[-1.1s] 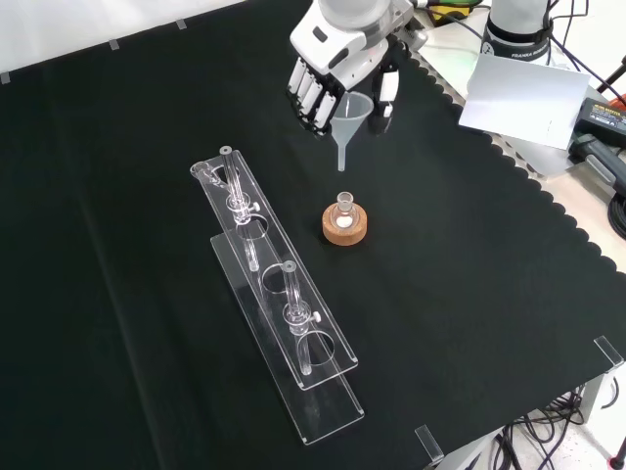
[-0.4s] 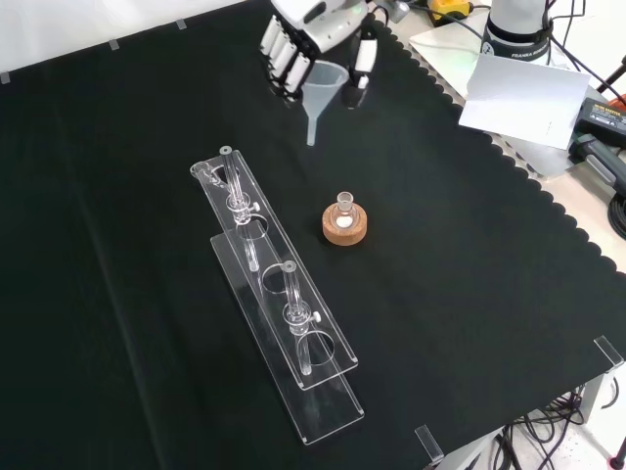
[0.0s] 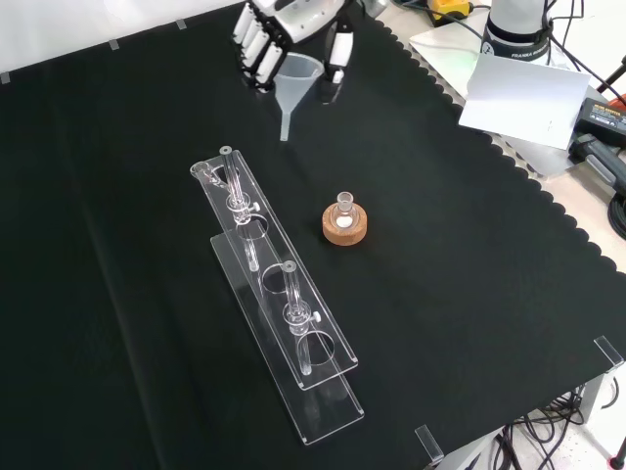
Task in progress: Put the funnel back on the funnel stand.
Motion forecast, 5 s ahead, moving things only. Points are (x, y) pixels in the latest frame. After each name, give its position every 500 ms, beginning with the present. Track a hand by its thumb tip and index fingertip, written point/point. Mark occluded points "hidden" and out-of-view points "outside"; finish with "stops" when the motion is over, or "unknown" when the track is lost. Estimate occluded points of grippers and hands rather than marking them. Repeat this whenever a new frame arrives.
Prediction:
translucent plastic funnel: (293, 84) (245, 89) (230, 99) (223, 109) (222, 119) (225, 128) (226, 130) (225, 130) (225, 129) (223, 133) (226, 141)
five-fingered robot hand: (326, 98)/(264, 91) (280, 104)/(214, 98) (265, 113)/(198, 107) (257, 122)/(192, 117) (258, 131)/(192, 129) (263, 138)/(197, 141) (262, 140)/(199, 143) (260, 139)/(200, 142) (257, 139)/(202, 141) (254, 144)/(199, 148) (258, 153)/(203, 160)

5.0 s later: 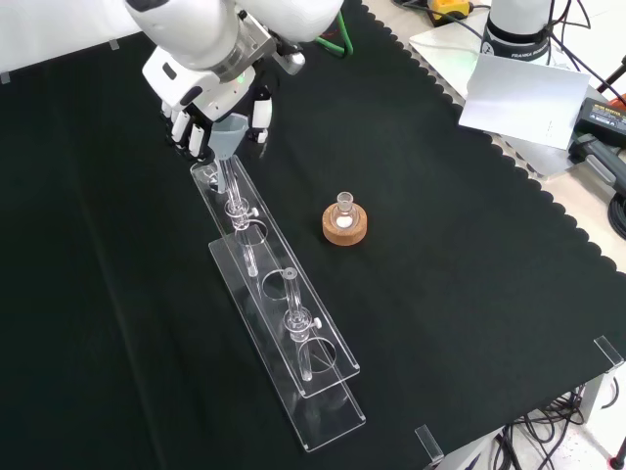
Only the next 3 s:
translucent plastic funnel: (226, 141) (225, 148) (225, 154) (223, 162) (218, 169) stops
five-fingered robot hand: (258, 153)/(203, 160) (255, 159)/(200, 167) (253, 165)/(196, 174) (251, 170)/(189, 179) (254, 165)/(174, 173) (264, 141)/(178, 145) (275, 107)/(186, 106)

